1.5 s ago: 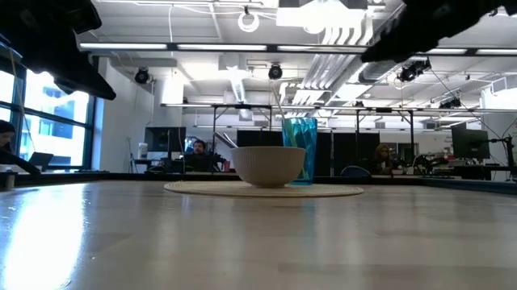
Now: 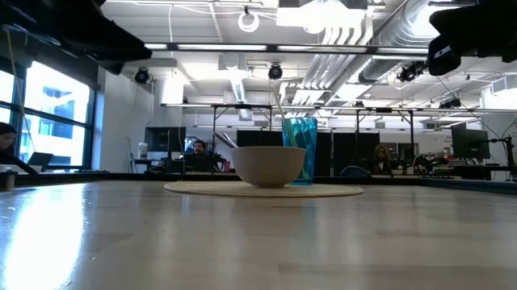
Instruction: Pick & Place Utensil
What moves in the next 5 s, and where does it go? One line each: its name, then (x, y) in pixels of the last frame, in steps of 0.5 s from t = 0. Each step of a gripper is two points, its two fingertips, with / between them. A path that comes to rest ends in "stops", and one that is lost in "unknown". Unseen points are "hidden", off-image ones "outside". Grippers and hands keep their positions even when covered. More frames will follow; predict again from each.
robot's left gripper: (149, 52)/(143, 46) (151, 59)/(145, 54) (133, 69)/(126, 65) (136, 79)/(130, 75) (121, 72)/(113, 68) (107, 50)/(95, 44) (108, 49)/(97, 44) (108, 57)/(97, 51) stops
robot's right gripper: (430, 18)/(429, 18) (409, 57)/(408, 57) (411, 69)/(410, 69) stops

